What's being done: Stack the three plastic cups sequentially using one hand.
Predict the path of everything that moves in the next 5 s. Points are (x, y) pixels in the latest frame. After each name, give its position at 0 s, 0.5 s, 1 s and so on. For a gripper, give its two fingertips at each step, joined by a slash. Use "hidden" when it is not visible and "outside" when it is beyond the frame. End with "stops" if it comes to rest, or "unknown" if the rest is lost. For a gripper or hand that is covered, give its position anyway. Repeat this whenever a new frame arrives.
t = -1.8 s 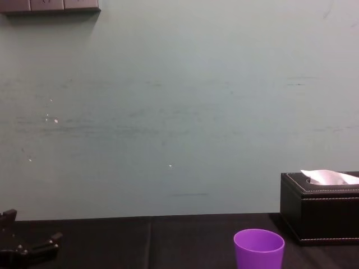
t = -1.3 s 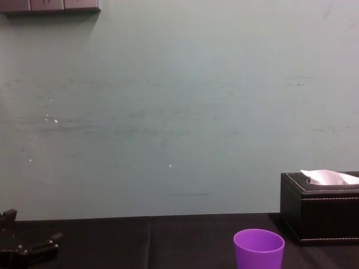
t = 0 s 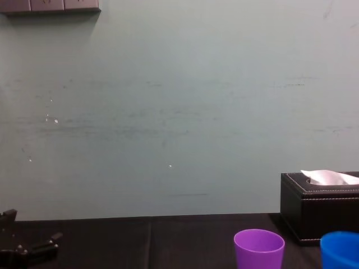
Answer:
blue plastic cup: (349, 268) (333, 216) (301, 196) (277, 200) (267, 207) (264, 216) (264, 223) (260, 247) (259, 253) stops
right gripper: outside (316, 213)/(342, 189) (282, 191)/(310, 168) (257, 195)/(285, 173) (248, 203)/(274, 181) (246, 212)/(271, 189) (245, 218)/(271, 195) (243, 222)/(274, 194) (243, 223)/(275, 193) (259, 223)/(290, 191) (284, 249)/(308, 208)

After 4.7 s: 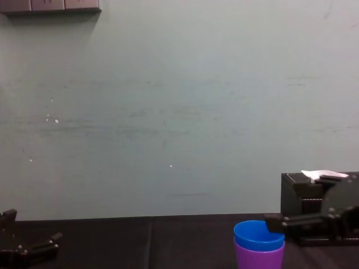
right gripper: (268, 223)/(297, 190) (293, 255)/(315, 226) (317, 268)/(331, 268) outside outside outside outside outside outside outside (243, 249)/(270, 228)

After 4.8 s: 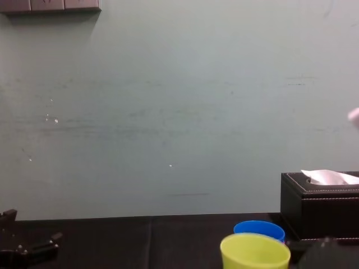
yellow-green plastic cup: (255, 268) (267, 215) (270, 198) (270, 191) (265, 200) (261, 208) (262, 211) (261, 219) (259, 247) stops
right gripper: (238, 268)/(265, 252) (251, 220)/(278, 192) (254, 202)/(279, 177) (254, 194)/(278, 172) (250, 203)/(273, 180) (246, 212)/(270, 189) (247, 215)/(271, 192) (245, 216)/(272, 191) (251, 217)/(281, 190) (281, 213)/(312, 188) (311, 209)/(343, 185)

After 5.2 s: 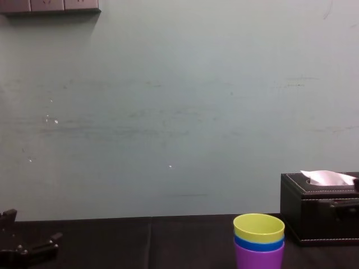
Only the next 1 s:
right gripper: (323, 208)/(355, 184) (342, 228)/(358, 205) (345, 230)/(358, 209)

